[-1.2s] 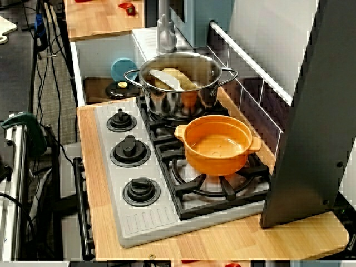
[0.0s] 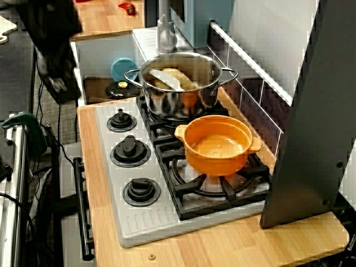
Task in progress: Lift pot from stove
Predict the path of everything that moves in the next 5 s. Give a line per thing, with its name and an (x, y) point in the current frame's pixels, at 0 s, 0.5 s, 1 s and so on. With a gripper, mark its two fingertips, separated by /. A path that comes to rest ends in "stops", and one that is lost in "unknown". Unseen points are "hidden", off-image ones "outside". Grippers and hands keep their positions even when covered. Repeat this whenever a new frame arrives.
orange pot: (217, 145) (217, 145) (217, 145) (217, 145) (217, 145) (217, 145) (217, 145) (217, 145) (217, 145) (215, 144) (205, 141)
black robot gripper: (69, 101)/(66, 72) (109, 121)/(105, 88) (156, 130)/(155, 96) (210, 141)/(205, 106) (211, 156)/(207, 120) (201, 158)/(199, 122) (199, 165)/(198, 129) (198, 174)/(197, 138) (200, 179)/(200, 148) (201, 177)/(200, 156) (201, 172)/(200, 161)

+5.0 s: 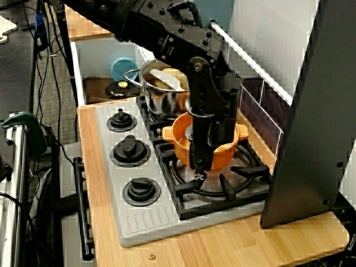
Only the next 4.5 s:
orange pot: (205, 141) (195, 118) (182, 87) (173, 76) (163, 66) (153, 55) (150, 51) (148, 49) stops
black robot gripper: (201, 172)/(200, 161) (191, 147)/(191, 137) (177, 110)/(177, 101) (166, 99)/(167, 90) (156, 88)/(157, 79) (145, 77)/(147, 68) (142, 72)/(143, 63) (140, 70)/(142, 61) stops

